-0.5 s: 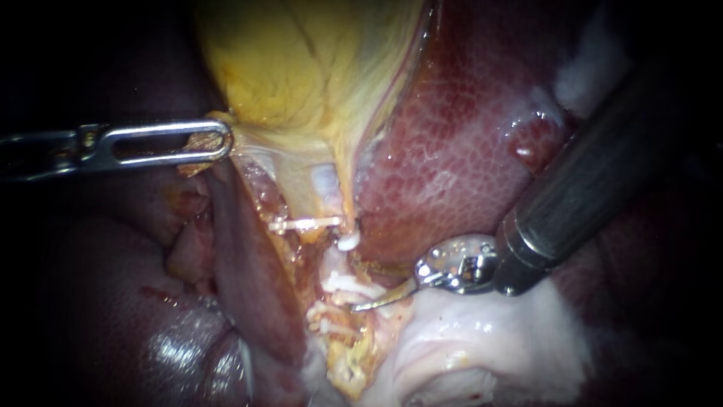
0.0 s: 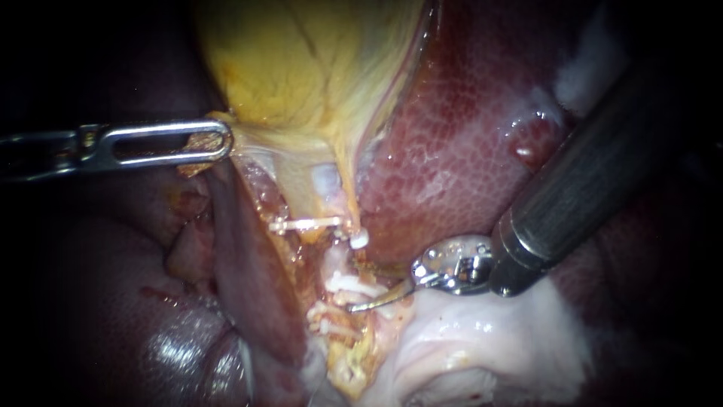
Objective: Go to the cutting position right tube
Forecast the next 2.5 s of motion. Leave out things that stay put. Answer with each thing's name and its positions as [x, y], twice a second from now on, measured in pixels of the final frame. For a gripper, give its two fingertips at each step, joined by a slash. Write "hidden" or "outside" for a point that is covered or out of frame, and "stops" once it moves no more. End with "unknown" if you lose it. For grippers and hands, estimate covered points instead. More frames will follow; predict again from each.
thin tube with white clips: [357, 239] [360, 239] [360, 239] [355, 242] [346, 248] [345, 250]
right gripper: [347, 310]/[356, 263] [373, 302]/[372, 256] [361, 295]/[367, 251] [340, 303]/[349, 259] [308, 298]/[321, 257] [298, 303]/[311, 260]

